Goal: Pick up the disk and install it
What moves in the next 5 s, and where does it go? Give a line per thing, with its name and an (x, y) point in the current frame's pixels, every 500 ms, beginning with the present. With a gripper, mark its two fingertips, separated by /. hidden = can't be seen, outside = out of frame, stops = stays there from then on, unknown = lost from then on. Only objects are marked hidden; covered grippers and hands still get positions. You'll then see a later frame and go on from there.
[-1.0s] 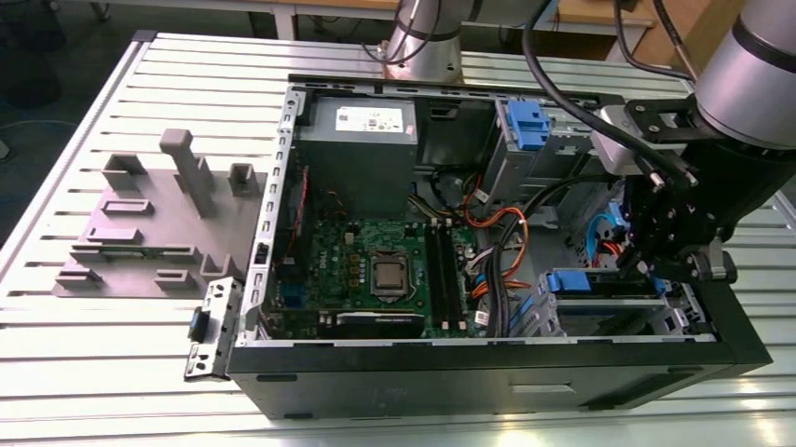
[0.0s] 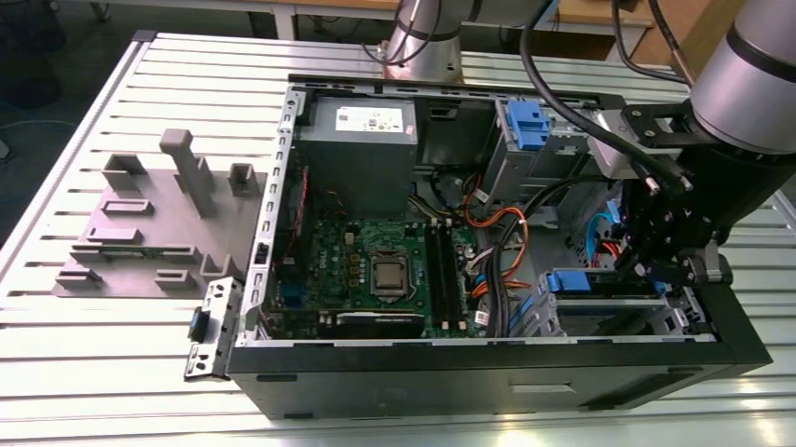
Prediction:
gripper: (628, 269)/(630, 275) (627, 269)/(630, 276) (629, 263)/(635, 276) (631, 261)/(637, 273) (634, 267)/(634, 267) (634, 266)/(634, 267) (634, 266)/(634, 267) (634, 266)/(634, 267) (630, 267)/(630, 267) (632, 263)/(632, 264) (638, 256)/(638, 257)

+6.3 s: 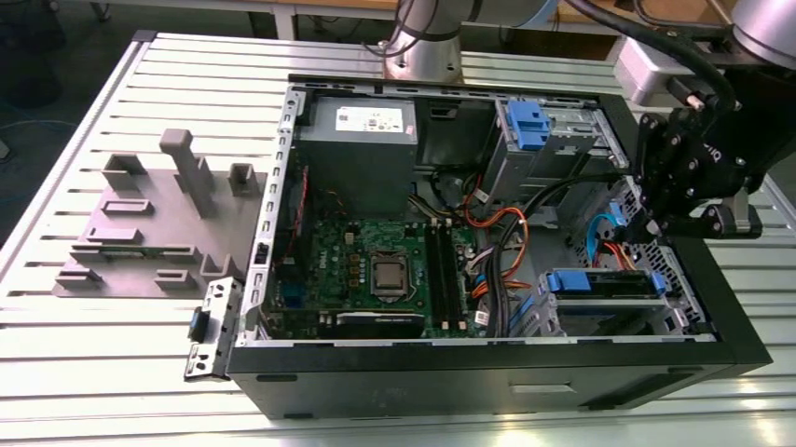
gripper: (638, 235)/(639, 236) (634, 228)/(634, 228) (632, 228)/(632, 228) (627, 222)/(633, 234) (625, 222)/(632, 235) (622, 221)/(631, 239) (620, 223)/(629, 241) (618, 227)/(626, 243) (620, 233)/(623, 238) (620, 233)/(622, 239) (616, 238)/(619, 243)

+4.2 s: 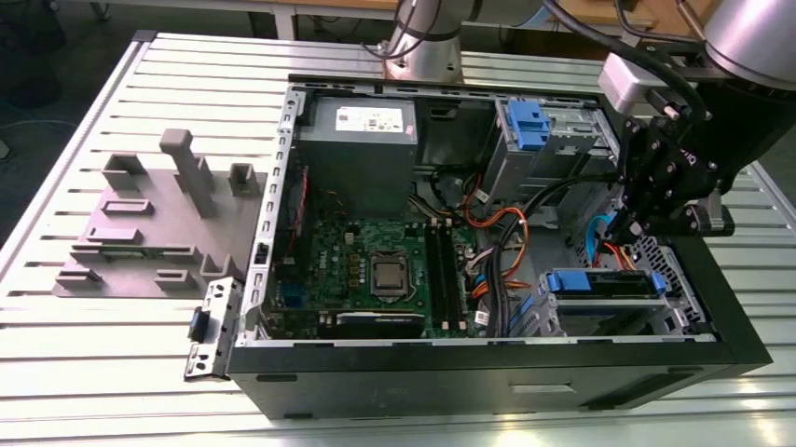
gripper: (620, 233)/(623, 238) (618, 235)/(621, 240) (616, 240)/(619, 245) (618, 247)/(621, 253) (618, 253)/(621, 258) (617, 257)/(620, 263) (617, 261)/(620, 266) stops

